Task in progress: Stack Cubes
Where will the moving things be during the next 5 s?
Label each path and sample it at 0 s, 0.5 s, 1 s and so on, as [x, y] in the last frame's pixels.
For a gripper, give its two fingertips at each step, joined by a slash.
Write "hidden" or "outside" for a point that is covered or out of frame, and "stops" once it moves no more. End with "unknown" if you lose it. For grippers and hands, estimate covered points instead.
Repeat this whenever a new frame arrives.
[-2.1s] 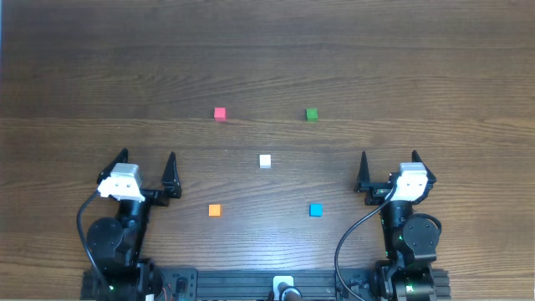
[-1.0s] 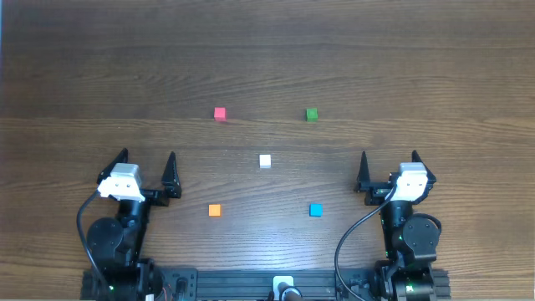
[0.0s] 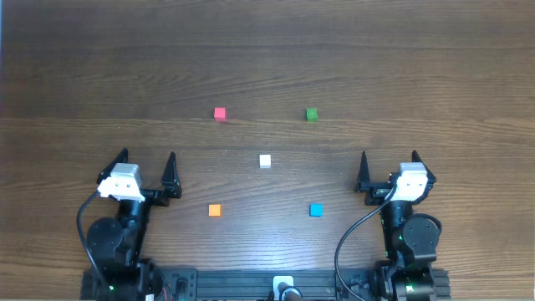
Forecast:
robot's left gripper: [127, 150]/[171, 153] [127, 150]/[171, 153] [147, 139]/[187, 143] [185, 73]/[224, 72] [208, 101]/[243, 101] [206, 110]/[238, 111] [210, 113]/[236, 113] [217, 113]/[229, 113] [218, 117]/[227, 116] [277, 139]/[286, 139] [267, 149]/[276, 149]

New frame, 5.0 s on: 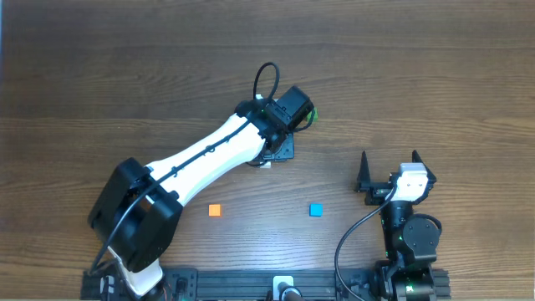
robot's left gripper: [267, 149]/[276, 149] [264, 153]/[273, 152] [260, 157]/[269, 156] [261, 156]/[270, 155] [261, 156]/[270, 156] [260, 156]/[269, 155] [260, 156]/[269, 155] [260, 156]/[269, 156] [254, 158]/[277, 156] [242, 144]/[282, 138] [211, 188]/[249, 186]

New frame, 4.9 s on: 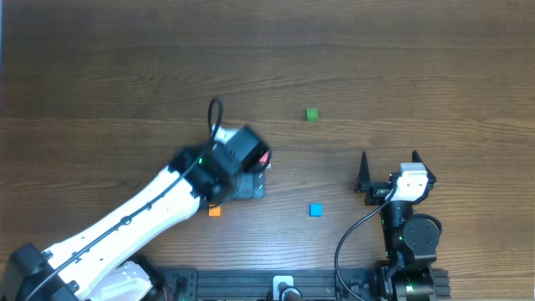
robot's left gripper: [217, 177]/[258, 175] [198, 200]/[234, 196] [198, 207]/[232, 204] [202, 208]/[231, 206] [210, 208]/[226, 207] [214, 209]/[223, 208] [240, 160]/[249, 159] [258, 152]/[267, 151] stops

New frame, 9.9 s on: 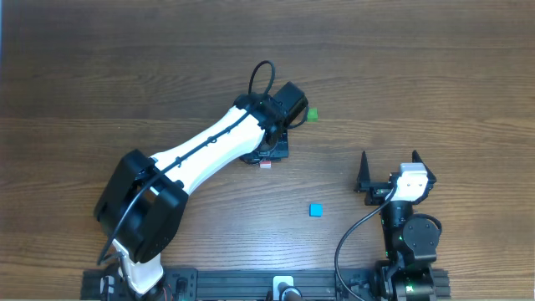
robot's left gripper: [260, 152]/[269, 151] [260, 152]/[270, 152] [248, 151]/[284, 148] [185, 39]/[233, 31] [101, 117]/[147, 115] [118, 147]/[163, 147] stops
robot's right gripper: [366, 154]/[412, 152] [366, 154]/[412, 152] [366, 154]/[412, 152] [366, 154]/[411, 152] [366, 154]/[411, 152] [366, 154]/[411, 152] [366, 154]/[411, 152] [366, 154]/[411, 152] [372, 150]/[416, 153] [358, 107]/[404, 105] [283, 92]/[322, 86]

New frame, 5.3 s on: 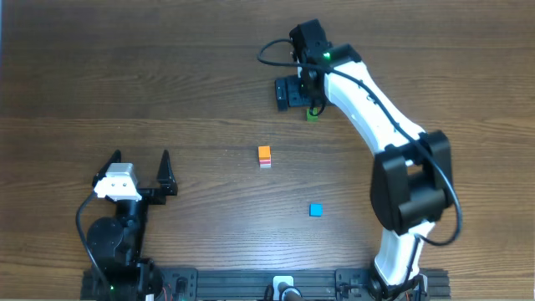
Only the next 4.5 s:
robot's right gripper: [283, 102]/[320, 98] [292, 114]/[328, 111] [300, 116]/[321, 115] [302, 116]/[319, 115] [303, 115]/[318, 115] [303, 114]/[317, 114] [307, 116]/[314, 116] [307, 117]/[313, 117] [269, 124]/[275, 123] [257, 139]/[263, 137]

